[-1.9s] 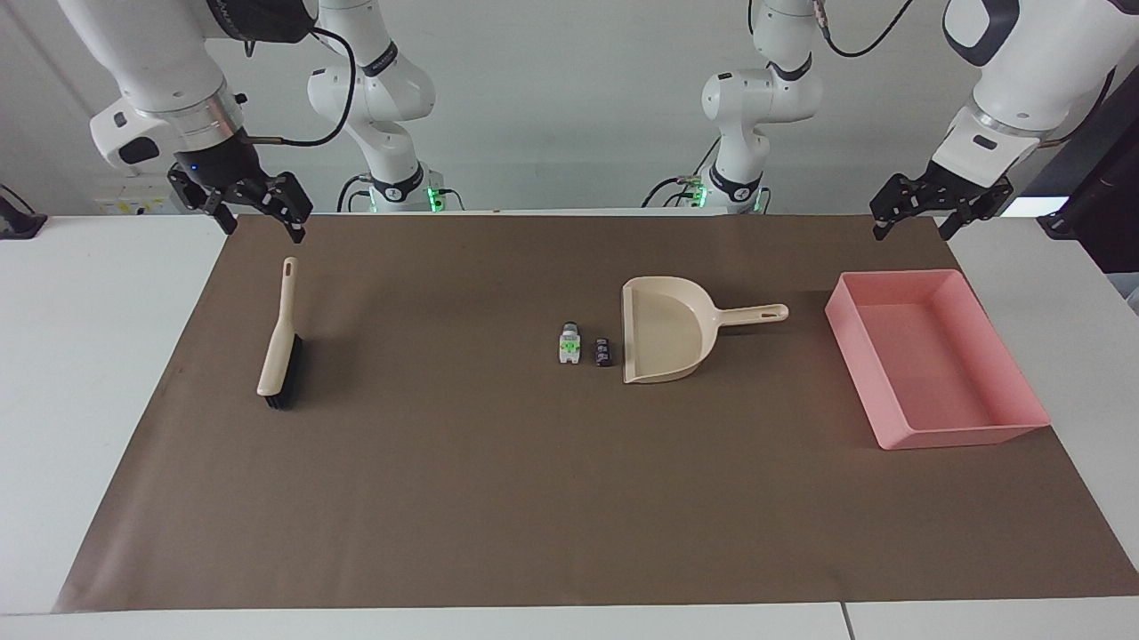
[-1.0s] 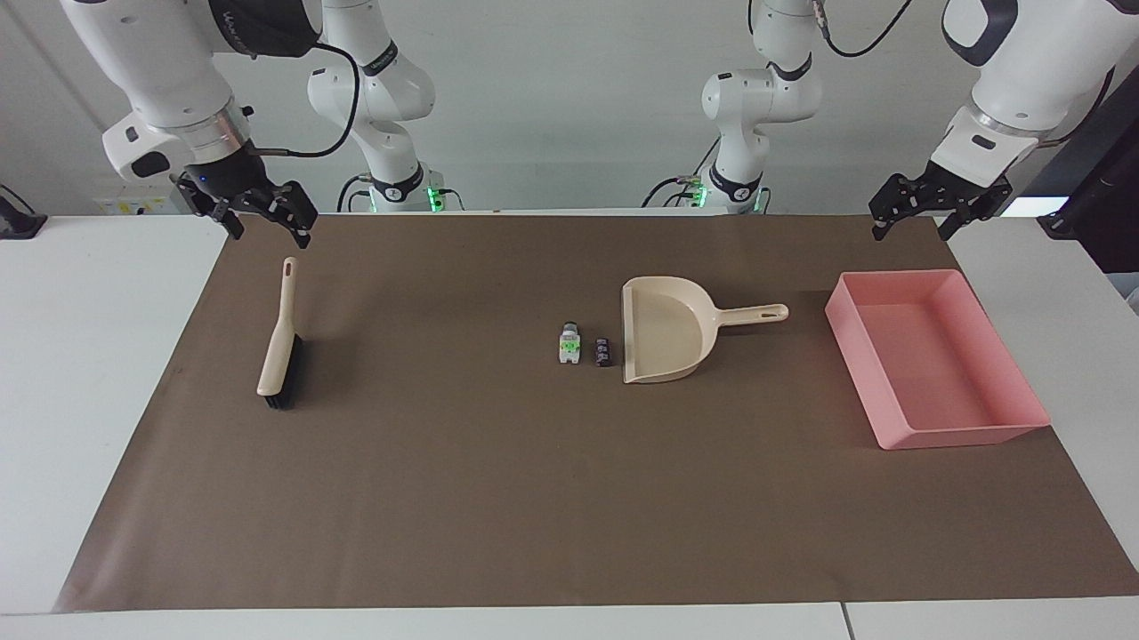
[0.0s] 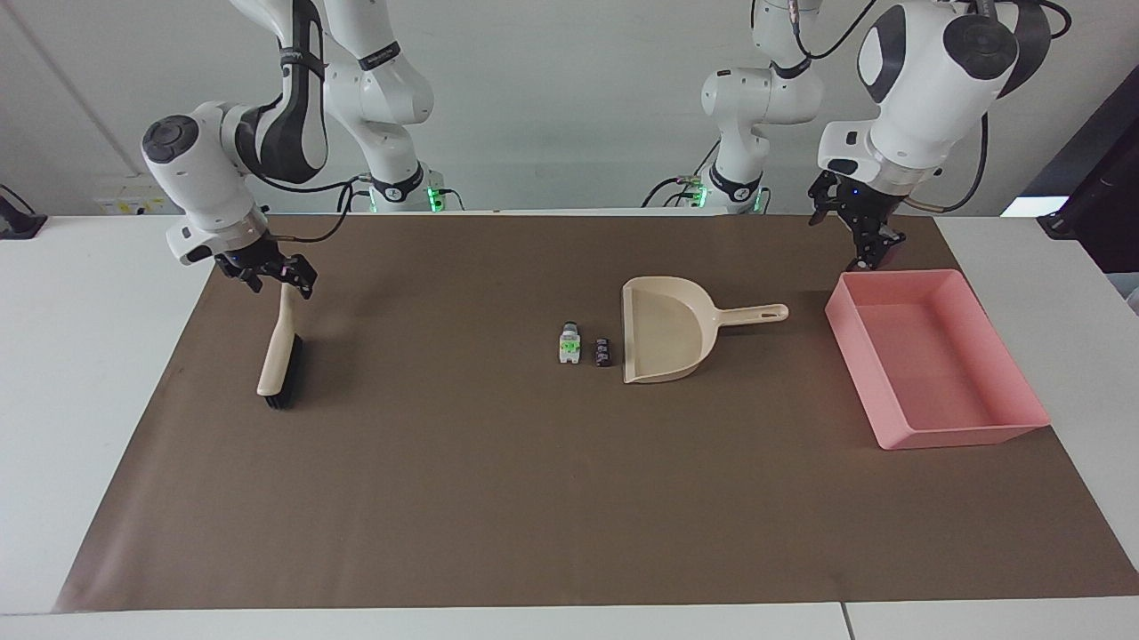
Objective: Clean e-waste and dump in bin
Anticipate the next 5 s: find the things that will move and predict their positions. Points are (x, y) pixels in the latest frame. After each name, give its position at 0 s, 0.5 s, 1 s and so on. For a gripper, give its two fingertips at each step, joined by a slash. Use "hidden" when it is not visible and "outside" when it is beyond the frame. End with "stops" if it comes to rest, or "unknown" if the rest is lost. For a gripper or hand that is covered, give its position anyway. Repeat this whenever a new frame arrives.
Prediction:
beige hand brush: (279, 343) (279, 343) (279, 343) (282, 343) (303, 338) (409, 331) (478, 341) (537, 343) (598, 330) (637, 316) (589, 313)
grey and green electrical switch: (569, 343) (569, 343) (569, 343) (569, 343) (569, 343) (569, 343) (569, 343) (571, 343) (609, 334) (658, 319) (688, 310)
small black electronic component: (603, 352) (603, 352) (603, 352) (603, 352) (603, 352) (603, 352) (603, 352) (603, 352) (630, 352) (675, 356) (708, 356)
robot's left gripper: (818, 224)/(853, 266) (780, 256)/(801, 295) (738, 287)/(753, 320) (735, 297)/(748, 328) (736, 310)/(741, 323) (742, 310)/(747, 323) (742, 310)/(746, 323) (730, 316)/(734, 330) (728, 315)/(732, 328) (729, 316)/(733, 329) (733, 323)/(737, 336)
robot's right gripper: (260, 289)/(307, 295) (268, 299)/(313, 304) (272, 302)/(311, 304) (288, 304)/(300, 305) (298, 296)/(311, 296) (406, 288)/(419, 287) (469, 300)/(481, 299) (523, 304)/(535, 303) (575, 290)/(586, 286) (616, 270)/(627, 265) (599, 260)/(611, 255)

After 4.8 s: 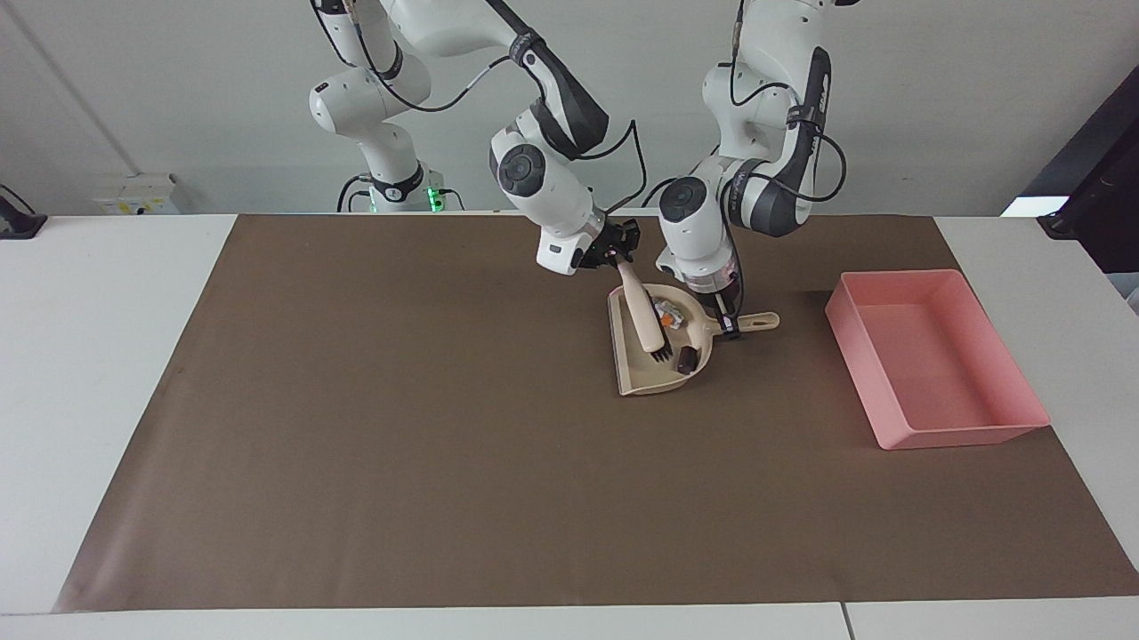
beige hand brush: (643, 309) (488, 319) (349, 334) (275, 349) stops
beige dustpan: (669, 336) (728, 323) (817, 310) (942, 300) (1001, 302) (1009, 314) (1003, 312) (996, 285) (905, 287) (772, 315) (705, 332)
grey and green electrical switch: (669, 315) (724, 300) (805, 284) (924, 272) (989, 271) (994, 283) (918, 318) (896, 369) (897, 393) stops
small black electronic component: (687, 359) (747, 349) (840, 337) (974, 324) (1029, 320) hidden hidden hidden hidden hidden hidden
robot's left gripper: (729, 322)/(733, 336) (768, 319)/(772, 333) (887, 295)/(896, 310) (1015, 274)/(1029, 288) (1096, 264)/(1110, 278) (1105, 272)/(1116, 288) (1101, 261)/(1111, 278) (1116, 224)/(1126, 242) (1000, 249)/(1007, 266) (840, 292)/(845, 307) (747, 324)/(749, 338)
robot's right gripper: (616, 265)/(627, 260) (510, 256)/(523, 253) (333, 286)/(347, 285) (268, 308)/(281, 307) (267, 311)/(280, 310) (218, 319)/(260, 318) (184, 279)/(244, 289) (182, 240)/(240, 255) (199, 245)/(258, 258) (206, 244)/(265, 256) (214, 242)/(273, 253)

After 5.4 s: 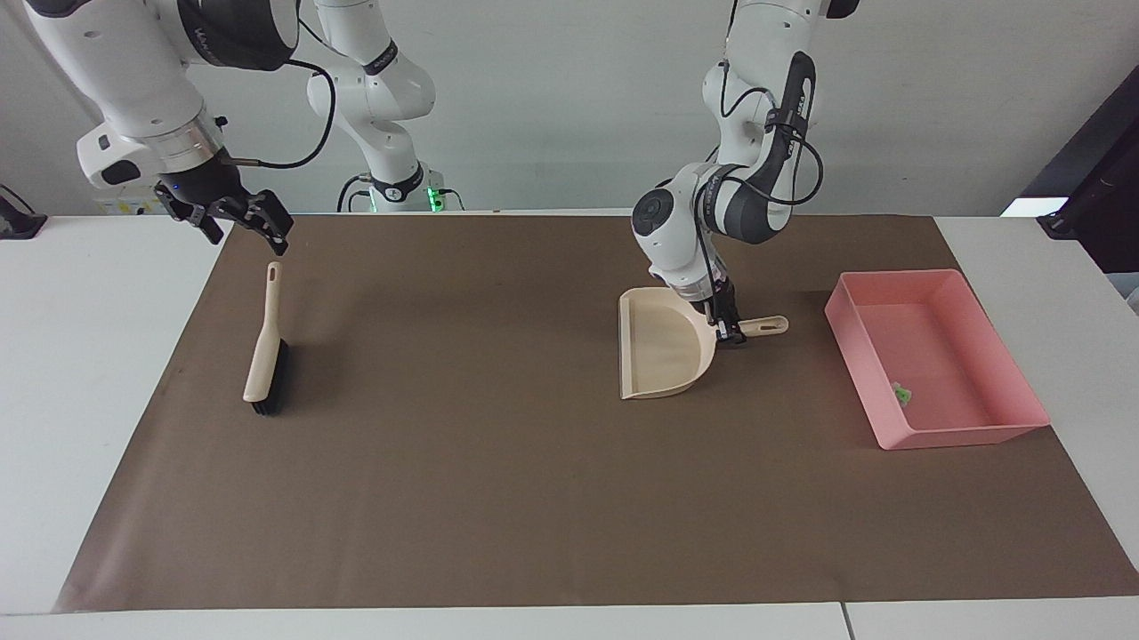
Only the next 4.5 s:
robot's left gripper: (738, 326)/(740, 340) (735, 324)/(738, 341) (769, 287)/(801, 319) (808, 293)/(862, 298) (875, 256)/(933, 254) (889, 233)/(949, 231) stops

